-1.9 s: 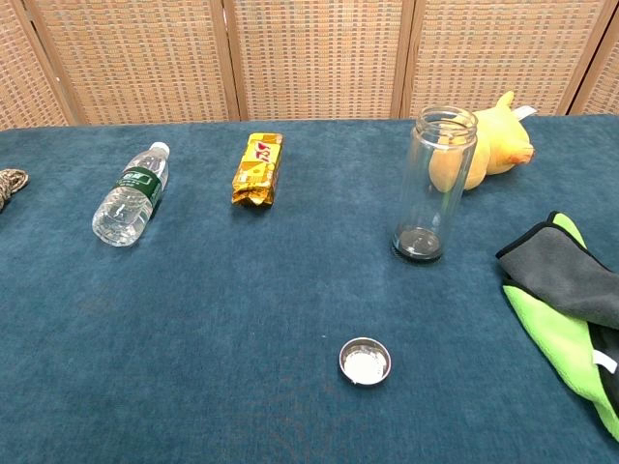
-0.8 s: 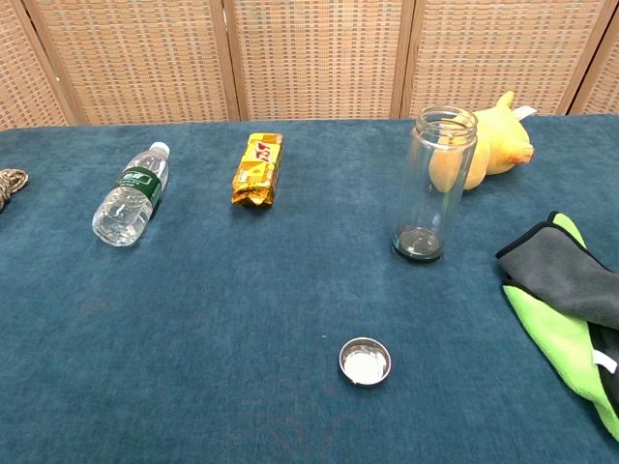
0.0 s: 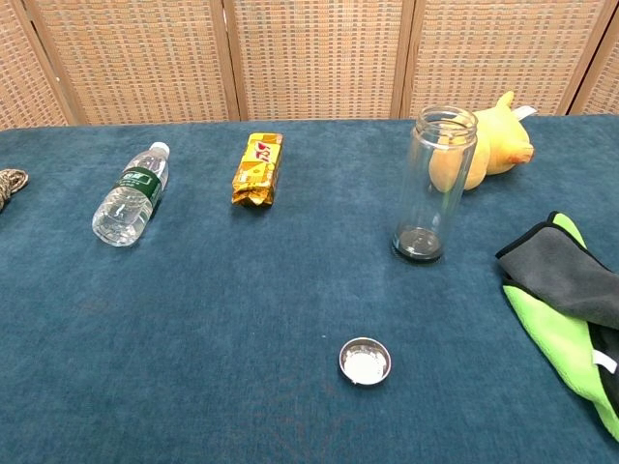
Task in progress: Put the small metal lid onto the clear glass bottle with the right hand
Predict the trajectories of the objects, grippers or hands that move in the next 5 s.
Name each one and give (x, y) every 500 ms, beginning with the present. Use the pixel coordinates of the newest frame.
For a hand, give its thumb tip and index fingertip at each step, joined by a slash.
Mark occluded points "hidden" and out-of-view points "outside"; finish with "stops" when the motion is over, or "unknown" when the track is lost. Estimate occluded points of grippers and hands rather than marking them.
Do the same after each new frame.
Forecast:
five-fingered robot hand: outside (594, 276)/(528, 154) (504, 293)/(463, 211) (433, 304)/(411, 248) (386, 325)/(369, 289) (361, 341)/(347, 316) (353, 351)/(341, 328) (353, 354)/(343, 335) (357, 355)/(348, 340) (363, 358)/(356, 344) (363, 357)/(363, 348)

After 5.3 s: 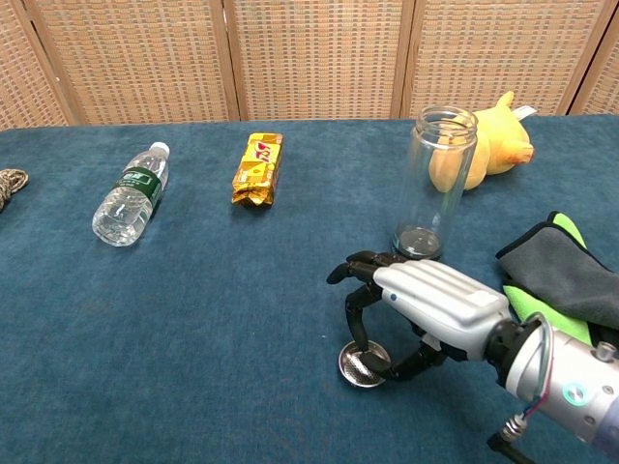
small round metal lid: (365, 363) (368, 351) (384, 326) (418, 282) (436, 223) (442, 156) (446, 118) (443, 106) (449, 101) (451, 105) (453, 113)
five-fingered robot hand: (362, 356)/(364, 349) (366, 344)/(369, 338) (382, 317)/(386, 310) (416, 270)/(421, 263) (434, 207)/(439, 200) (441, 139)/(447, 129) (444, 103)/(449, 94) (440, 90)/(445, 82) (446, 86)/(450, 78) (451, 90)/(456, 83) (455, 97)/(460, 90)

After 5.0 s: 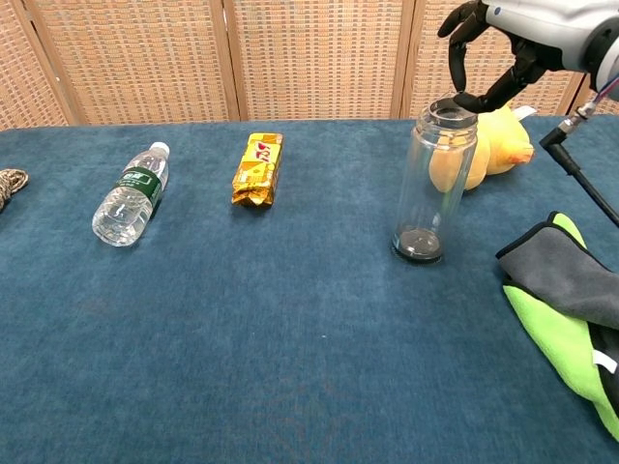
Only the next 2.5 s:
small round metal lid: (453, 113) (451, 115) (447, 126) stops
five-fingered robot hand: (456, 98)/(460, 91) (453, 100)/(457, 89) (455, 115)/(455, 84) (465, 91)/(455, 61) (494, 72)/(473, 72) (534, 136)/(498, 73)

